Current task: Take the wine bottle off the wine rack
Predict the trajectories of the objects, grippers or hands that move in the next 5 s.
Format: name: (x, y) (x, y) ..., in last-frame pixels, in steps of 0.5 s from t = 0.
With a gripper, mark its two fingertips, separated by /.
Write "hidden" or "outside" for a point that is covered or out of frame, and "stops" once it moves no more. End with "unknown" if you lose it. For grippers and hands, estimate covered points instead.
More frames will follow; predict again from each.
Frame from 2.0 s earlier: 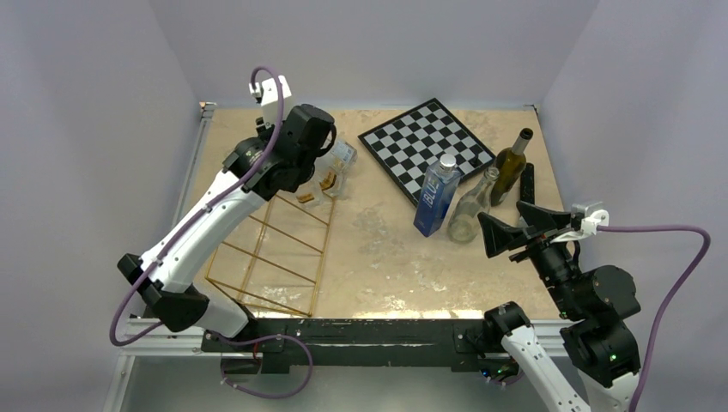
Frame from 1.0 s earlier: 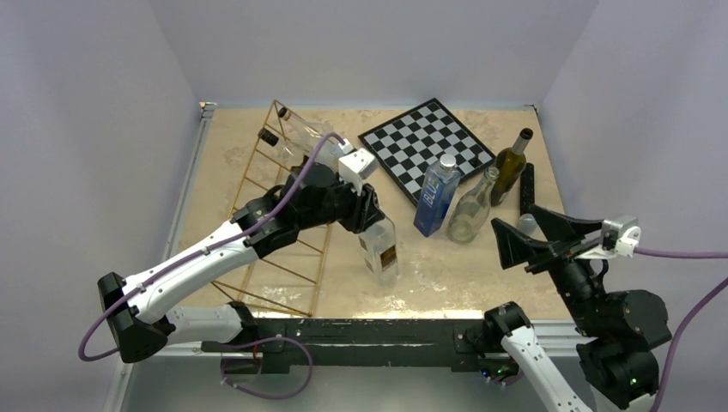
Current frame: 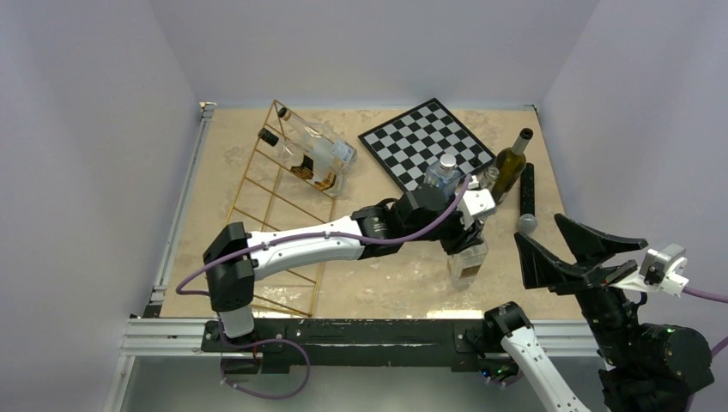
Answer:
robot's left gripper: (478, 228)/(483, 239) (486, 228)/(491, 240) (497, 213)/(507, 237) (485, 179)/(507, 216) (396, 136)/(433, 162) (290, 129)/(324, 122) (269, 126)/(289, 109) (264, 136)/(277, 123) (265, 148)/(277, 137) (268, 145)/(274, 136) (269, 144)/(276, 135)
robot's right gripper: (520, 227)/(555, 210) (517, 228)/(553, 211) (521, 230)/(558, 214) (519, 231)/(555, 216) (507, 225)/(544, 212) (494, 223)/(530, 211) (494, 223)/(529, 211) (497, 225)/(533, 214) (496, 223)/(532, 212) (493, 219)/(529, 208) (490, 218)/(526, 207)

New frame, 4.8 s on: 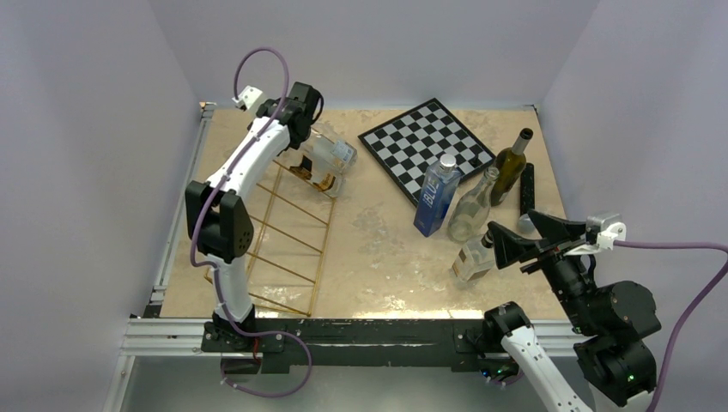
square clear bottle with black and gold label: (308, 164) (301, 158) (300, 155) (305, 153) (310, 152) (316, 160) (333, 181) (365, 224) (396, 264) (417, 263) (421, 264)
robot's left gripper: (268, 145)/(275, 136) (274, 137)/(282, 129) (280, 133)/(289, 126) (284, 126)/(293, 120) (289, 120)/(299, 114) (286, 117)/(298, 111) (318, 135)/(331, 135) (360, 188)/(369, 194) (403, 234)/(408, 245) (424, 230)/(429, 241) (421, 194)/(441, 225)

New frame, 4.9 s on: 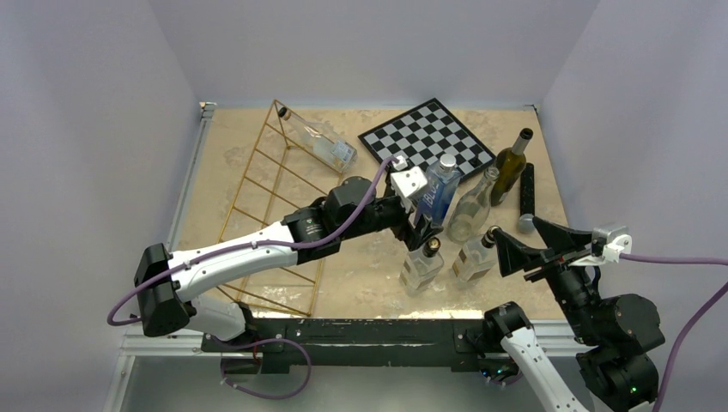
round clear bottle with black cap: (323, 141) (323, 141) (323, 141) (323, 141) (323, 141) (323, 141) (324, 141) (327, 140) (334, 142) (344, 160) (355, 190)
robot's left gripper: (422, 195)/(442, 226) (377, 156)/(409, 180) (305, 130)/(335, 130) (288, 129)/(310, 120) (286, 127)/(303, 117) (287, 121)/(304, 111) (289, 119)/(303, 109) (295, 112)/(304, 107) (310, 111)/(320, 109) (331, 123)/(341, 124) (347, 149)/(358, 153)

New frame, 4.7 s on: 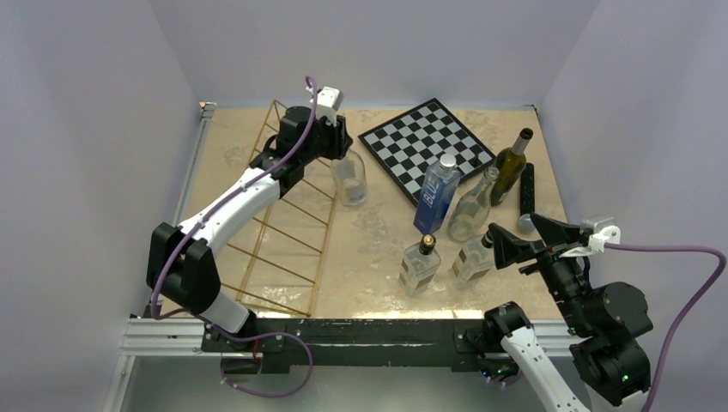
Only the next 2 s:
round clear bottle with black cap: (348, 174) (362, 205) (369, 220) (373, 228) (374, 230)
robot's left gripper: (340, 135)/(351, 138) (359, 164)/(368, 169) (366, 182)/(375, 189) (370, 175)/(390, 192) (345, 158)/(374, 180)
robot's right gripper: (491, 219)/(529, 210) (492, 221)/(529, 211) (491, 224)/(528, 214) (492, 226)/(529, 216) (483, 227)/(518, 221)

